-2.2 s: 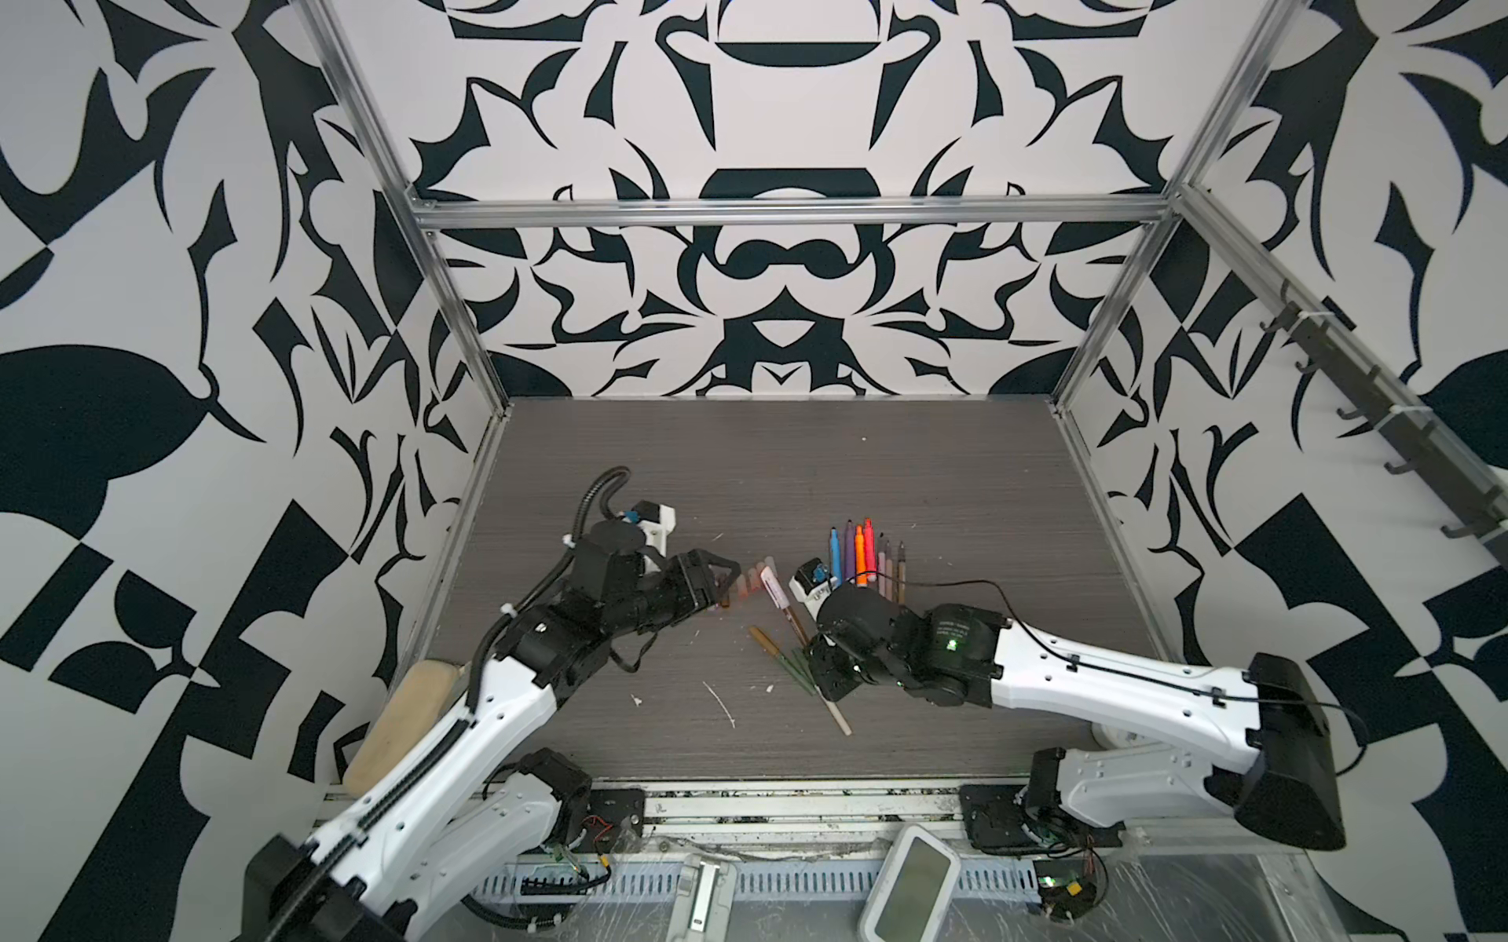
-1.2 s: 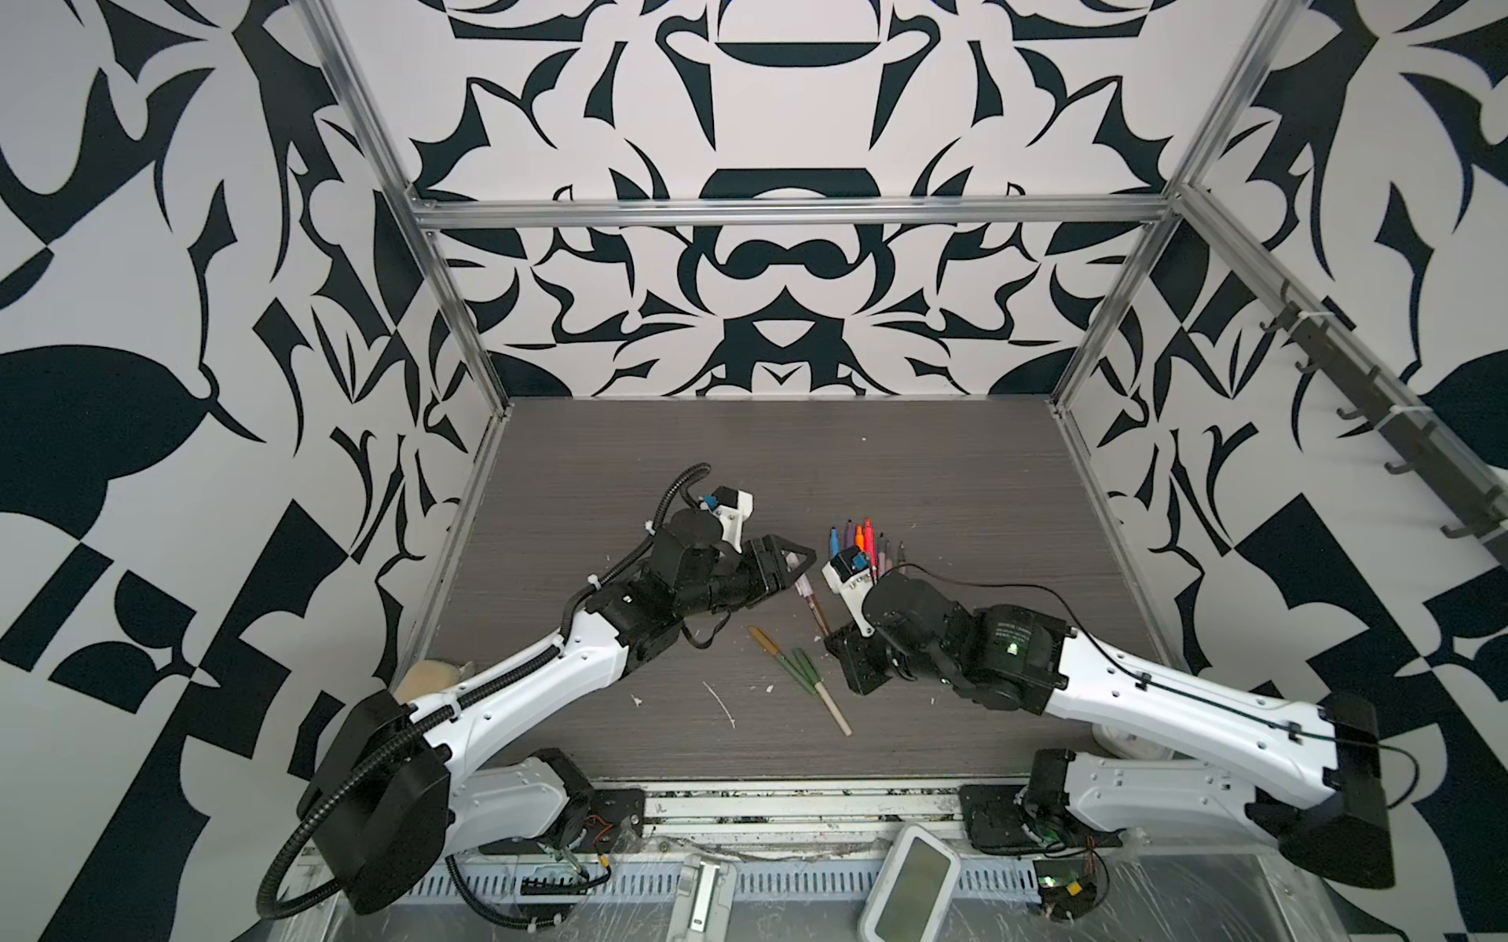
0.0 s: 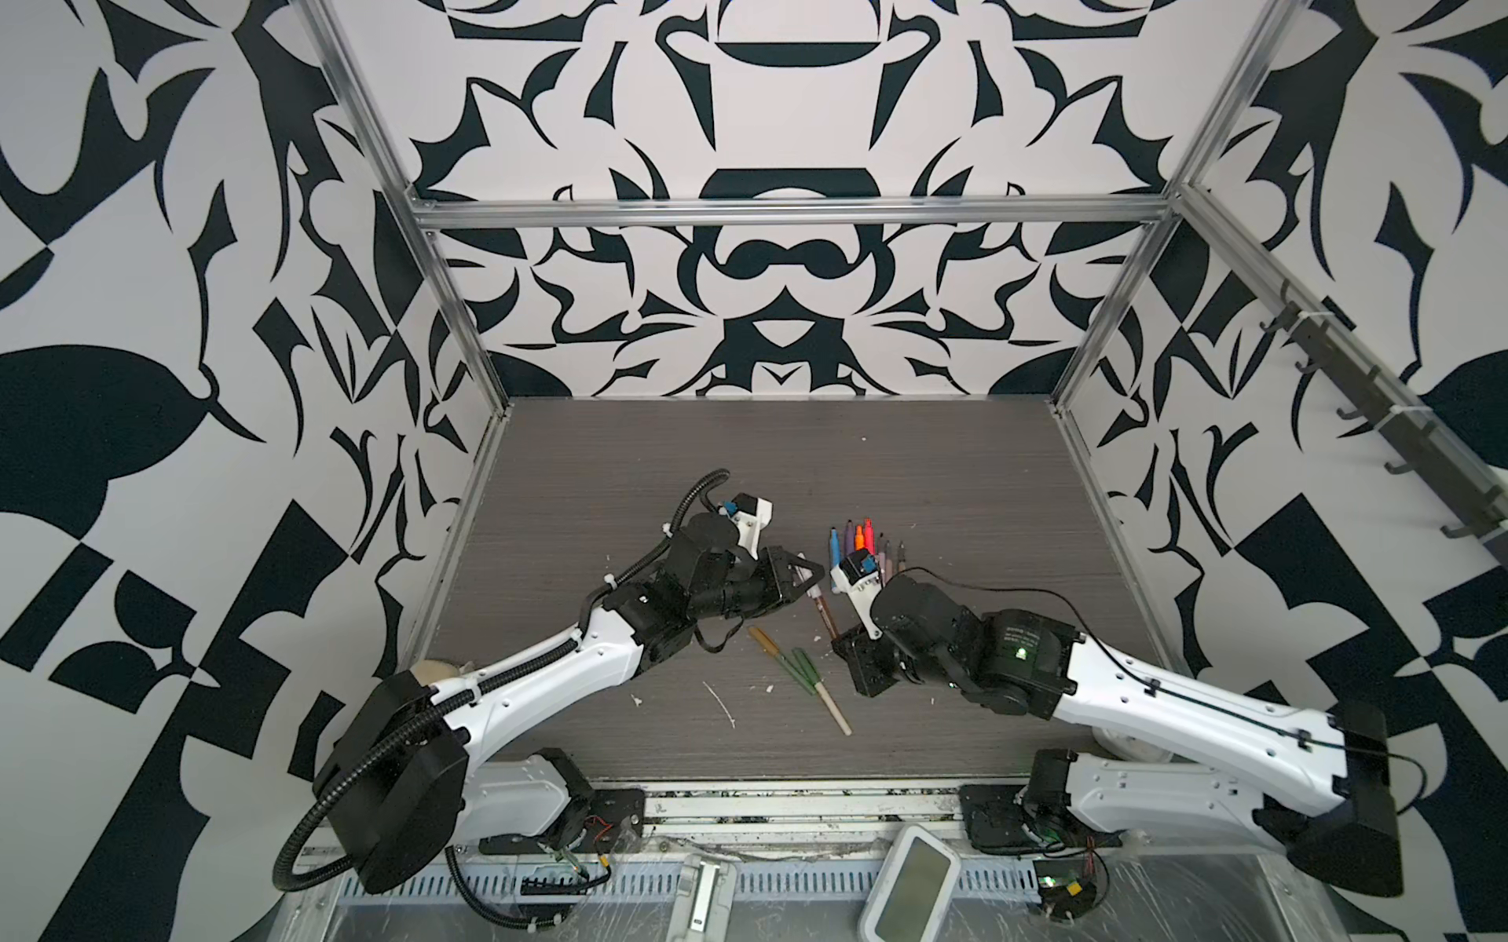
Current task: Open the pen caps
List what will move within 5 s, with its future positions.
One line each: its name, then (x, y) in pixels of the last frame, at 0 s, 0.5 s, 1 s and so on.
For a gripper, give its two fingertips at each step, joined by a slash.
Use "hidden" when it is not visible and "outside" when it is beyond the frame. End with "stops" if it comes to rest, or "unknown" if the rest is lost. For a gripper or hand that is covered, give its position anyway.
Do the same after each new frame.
brown pen: (829, 622) (832, 617) (834, 617) (847, 617) (876, 625) (888, 622) (894, 622) (896, 624) (904, 621) (926, 607) (940, 591)
pink pen cap: (811, 584) (813, 584) (818, 586) (734, 514) (691, 568) (680, 604) (686, 604) (695, 615) stops
robot's left gripper: (819, 575)/(824, 573) (824, 575)/(829, 573) (825, 577)/(830, 574) (722, 477)/(726, 473) (684, 581)/(691, 578) (684, 596)/(691, 594) (682, 595)/(695, 592) stops
robot's right gripper: (835, 645)/(838, 643) (832, 642)/(845, 635) (836, 637)/(839, 635) (858, 671)/(863, 669) (880, 651)/(884, 650) (886, 650)/(890, 649) (890, 651)/(895, 650) (891, 652)/(895, 651) (894, 651)/(898, 650) (935, 618)/(939, 619) (931, 608)/(935, 610)

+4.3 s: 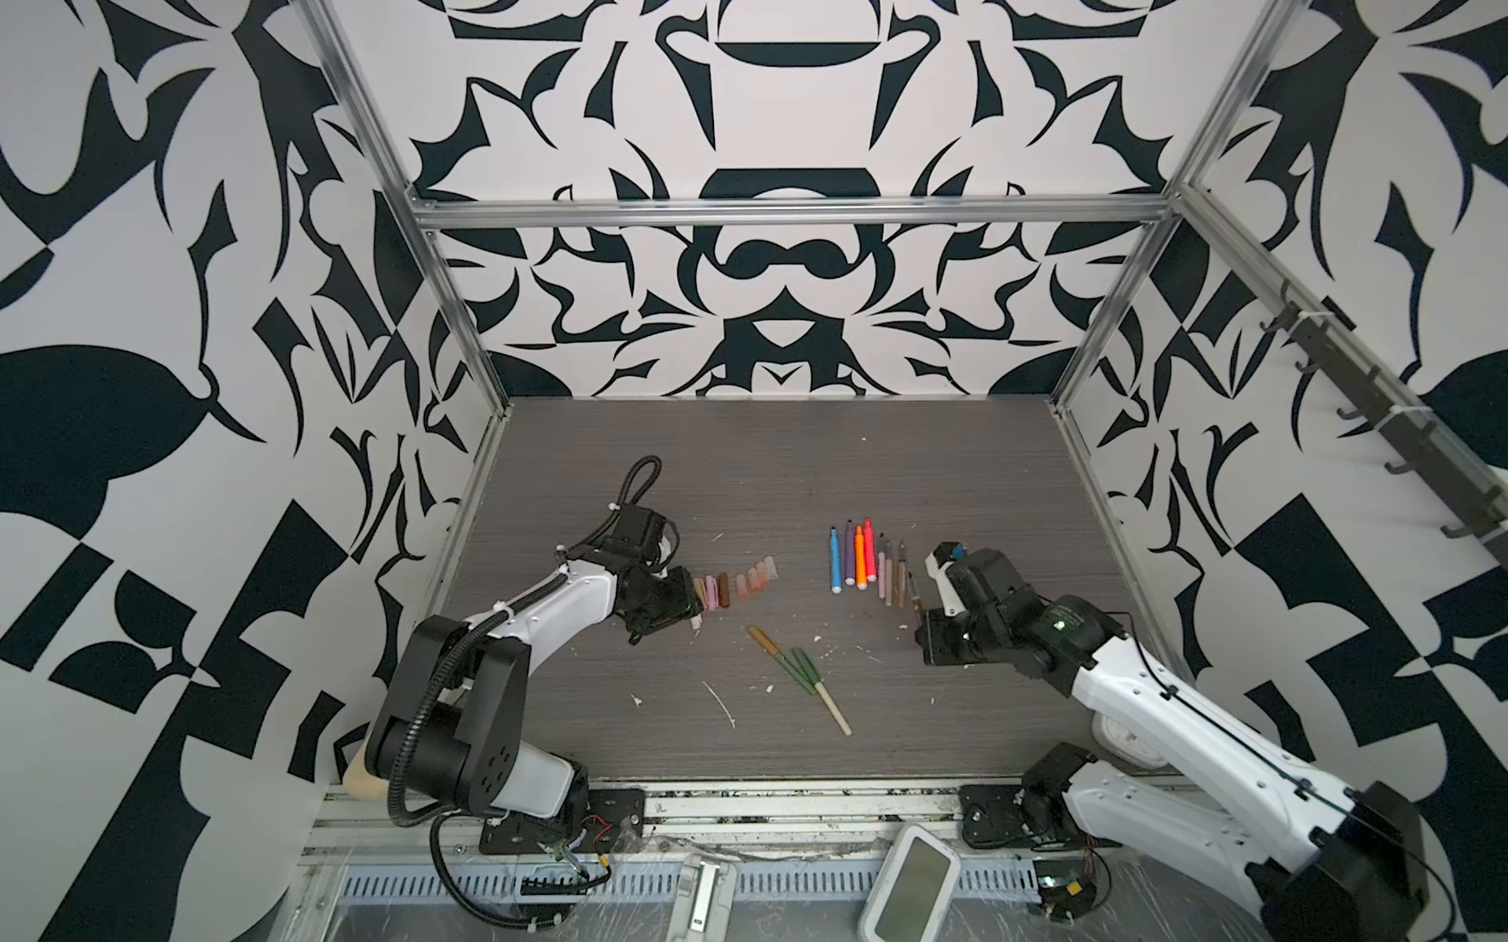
brown pen: (919, 615) (937, 595) (940, 591) (936, 591) (927, 583) (917, 574) stops
robot's left gripper: (676, 616)/(701, 606) (678, 608)/(702, 598) (687, 602)/(710, 592) (689, 601)/(710, 591) (664, 609)/(686, 599) (660, 602)/(682, 592) (661, 602)/(682, 592) (654, 600)/(677, 591) (649, 603)/(672, 596) (648, 608)/(671, 601) (629, 608)/(657, 598)
robot's right gripper: (918, 636)/(923, 636) (934, 609)/(937, 611) (931, 609)/(935, 610) (931, 610)/(934, 611) (924, 600)/(928, 602) (918, 588)/(921, 589) (906, 574)/(927, 584) (926, 586)/(949, 595) (886, 665)/(909, 668) (848, 698)/(871, 692) (844, 693)/(876, 684)

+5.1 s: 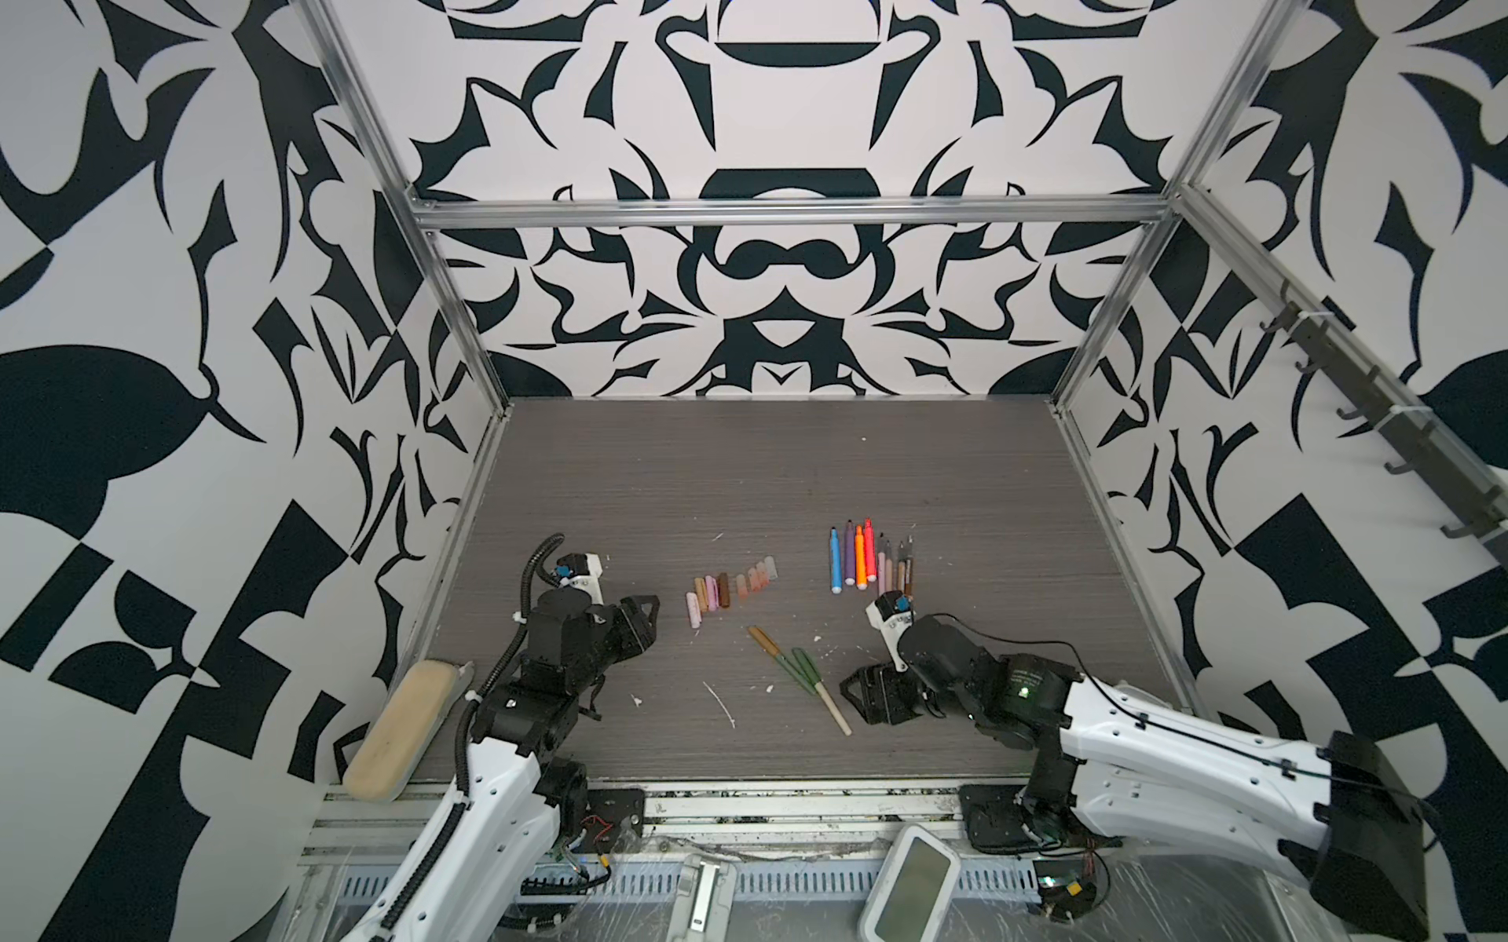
beige pen: (827, 699) (827, 699) (827, 699) (827, 699) hidden hidden hidden hidden hidden (849, 635) (829, 632)
green pen cap: (806, 664) (806, 664) (806, 664) (806, 664) hidden (806, 664) (806, 664) (803, 666) (835, 634) (840, 598) (819, 594)
robot's left gripper: (629, 611)/(656, 600) (624, 614)/(655, 601) (631, 613)/(661, 599) (633, 606)/(662, 594) (630, 601)/(659, 591) (628, 603)/(657, 593) (628, 604)/(657, 594) (628, 607)/(658, 597) (632, 606)/(661, 593) (740, 584)/(768, 574) (787, 602)/(812, 591)
robot's right gripper: (841, 689)/(880, 678) (839, 686)/(889, 674) (826, 684)/(875, 672) (830, 681)/(869, 674) (813, 711)/(833, 701) (836, 727)/(855, 717) (837, 725)/(856, 717) (841, 716)/(855, 711) (867, 678)/(871, 677) (850, 657)/(854, 656) (830, 653)/(833, 652)

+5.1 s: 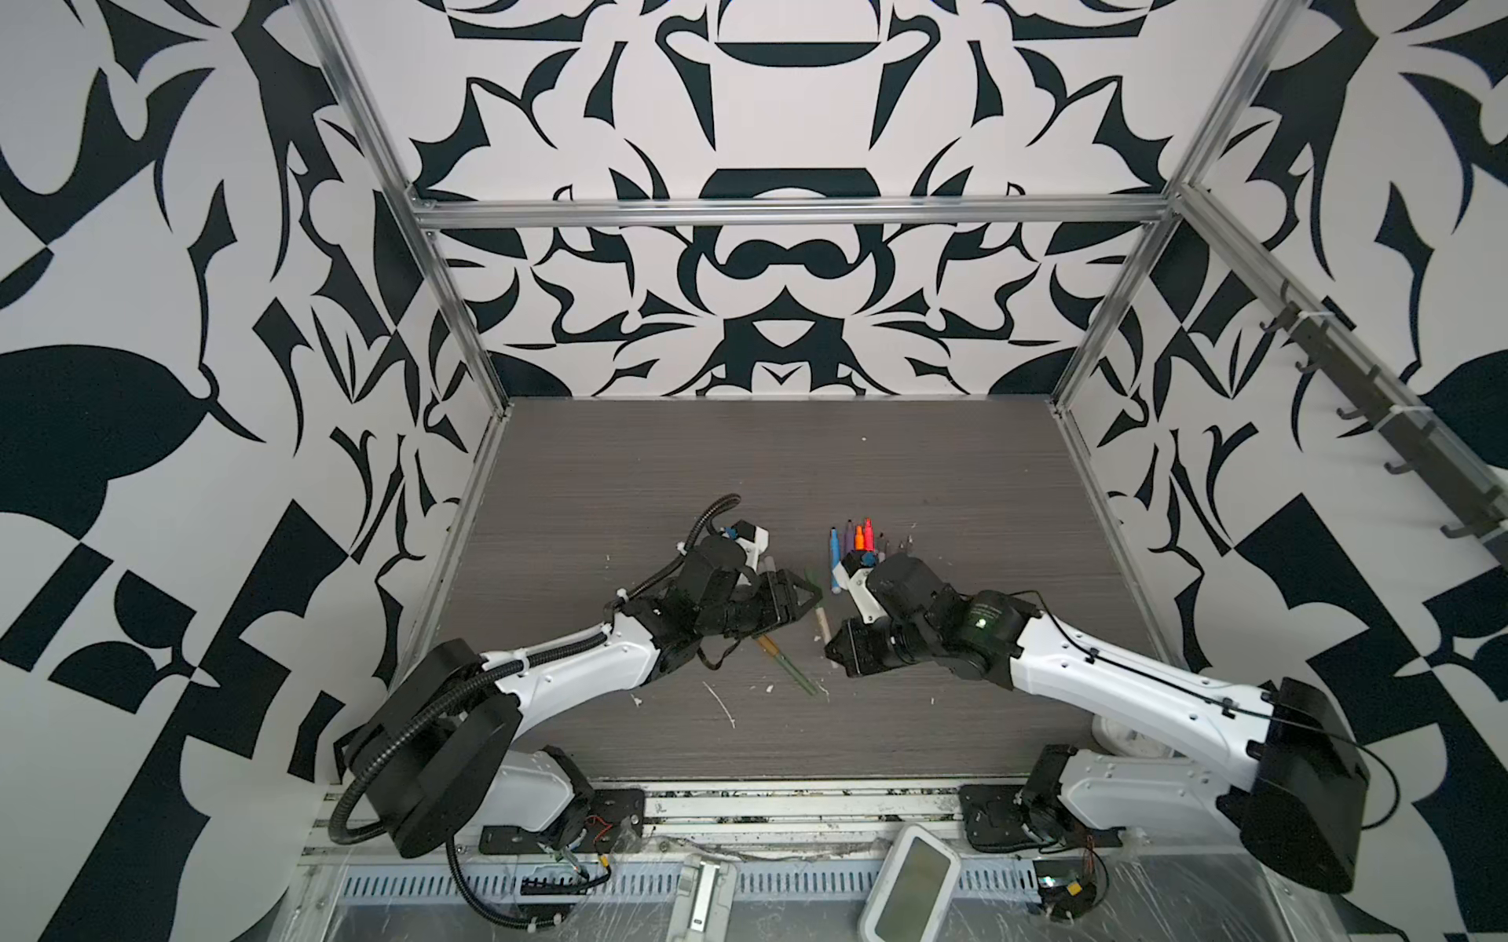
beige pen: (825, 631) (824, 638) (822, 641) (822, 638) (822, 620) (822, 602) (816, 583) (819, 624) (832, 666) stops
green pen cap: (815, 593) (817, 600) (815, 604) (815, 600) (815, 582) (815, 564) (808, 545) (760, 502) (701, 506) (679, 585) (677, 608)
robot's left gripper: (797, 605)/(822, 594) (820, 604)/(838, 595) (821, 605)/(835, 598) (829, 603)/(834, 600) (839, 599)/(844, 596) (832, 583)/(837, 581) (815, 534)/(820, 531) (763, 487)/(768, 484) (703, 496)/(709, 493) (679, 590)/(686, 587) (678, 611)/(687, 607)
robot's right gripper: (827, 652)/(830, 652) (826, 655)/(829, 654) (819, 667)/(822, 666) (819, 667)/(837, 664) (823, 665)/(836, 663) (820, 654)/(825, 653) (804, 602)/(808, 602) (801, 664)/(805, 664) (830, 692)/(834, 691) stops

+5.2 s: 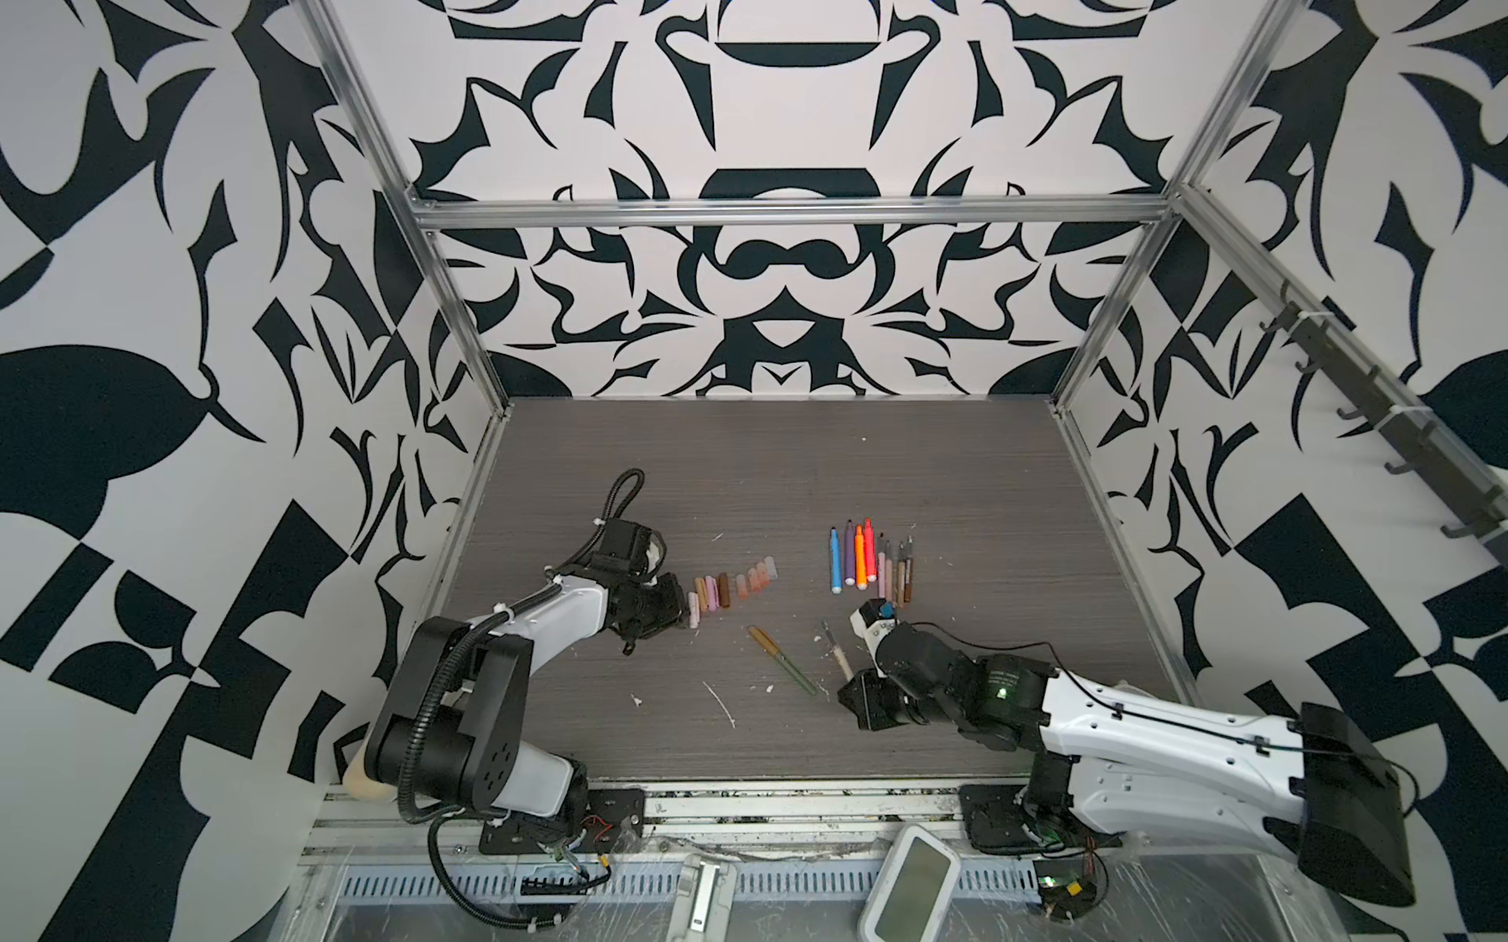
beige pen: (844, 664) (845, 666) (846, 666) (847, 666) (850, 665) (890, 615) (923, 582) stops
robot's left gripper: (675, 617)/(689, 611) (675, 617)/(692, 608) (677, 604)/(698, 594) (680, 608)/(700, 598) (682, 608)/(702, 598) (681, 590)/(701, 580) (656, 610)/(678, 601) stops
robot's right gripper: (840, 697)/(845, 696) (842, 698)/(847, 698) (842, 698)/(847, 698) (843, 699)/(847, 698) (846, 700)/(850, 700) (875, 646)/(879, 647) (922, 592)/(926, 594) (915, 594)/(918, 597) (910, 586)/(926, 596) (908, 582)/(928, 594) (919, 598)/(936, 608)

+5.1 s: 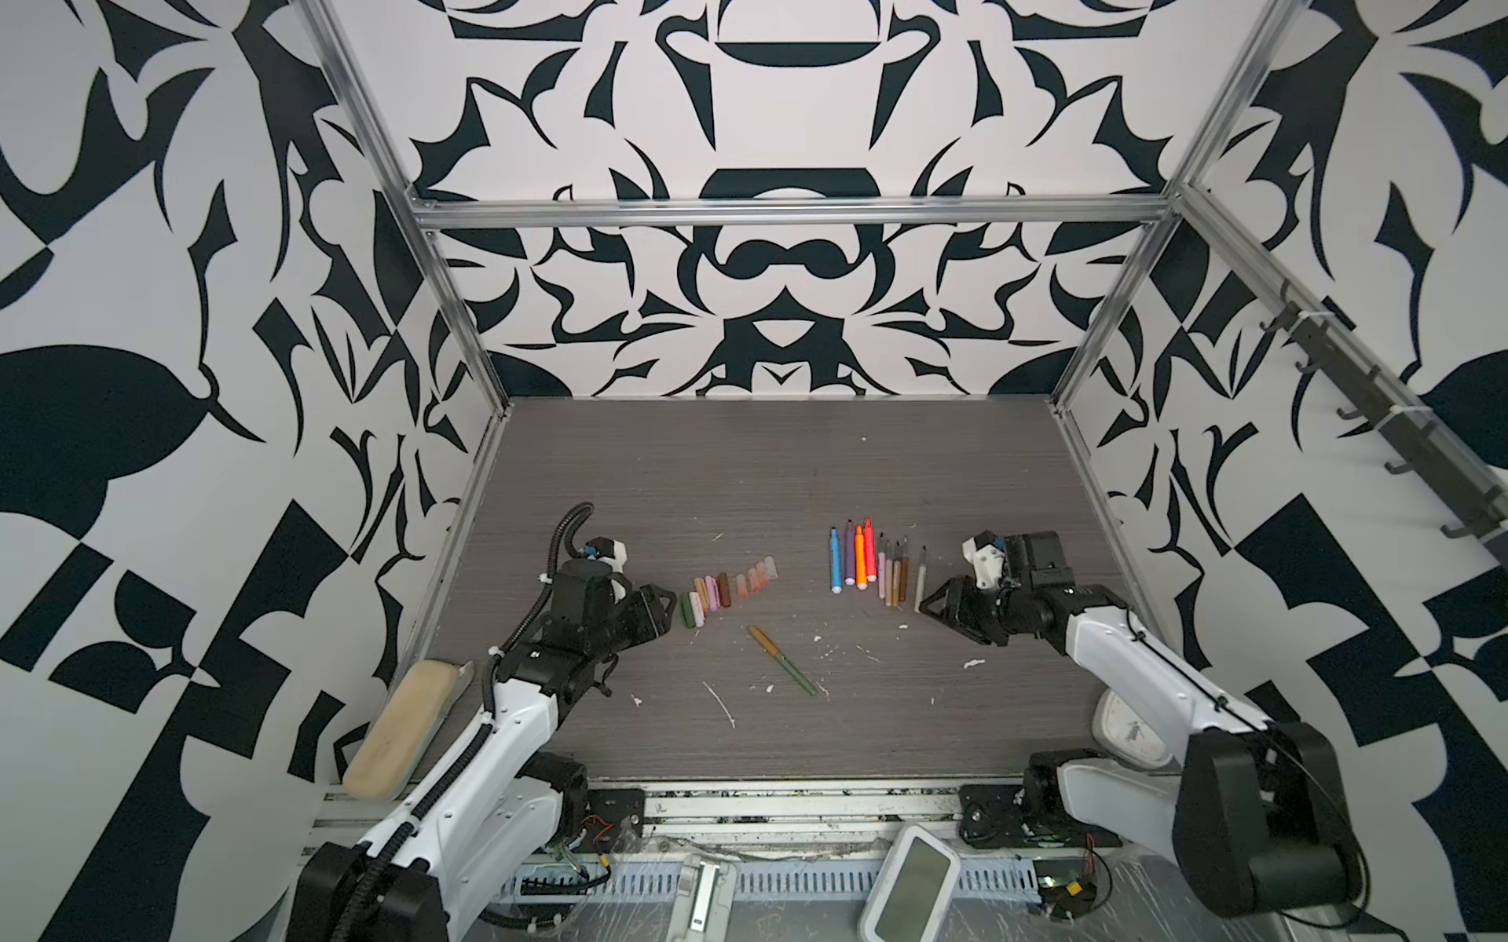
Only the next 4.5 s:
green pen: (789, 666) (789, 666) (789, 666) (789, 666) hidden (811, 655) (814, 655) (815, 655) (813, 655) (825, 669)
ochre pen cap: (763, 641) (763, 641) (763, 641) (771, 641) (784, 634) (789, 624) (793, 624) (796, 624) (778, 603) (728, 516)
robot's left gripper: (648, 606)/(674, 597) (645, 601)/(672, 592) (645, 602)/(671, 592) (645, 602)/(672, 593) (678, 613)/(700, 598) (762, 617)/(783, 604) (801, 620)/(808, 616) (806, 619)/(812, 616) (808, 619)/(813, 615) (738, 507)/(743, 503)
robot's right gripper: (920, 607)/(937, 616) (835, 693)/(852, 687) (794, 680)/(809, 671) (799, 684)/(805, 681) (811, 683)/(815, 681) (814, 681)/(818, 679) (817, 681)/(821, 679) (814, 684)/(828, 677) (814, 677)/(817, 676) (830, 702)/(835, 700)

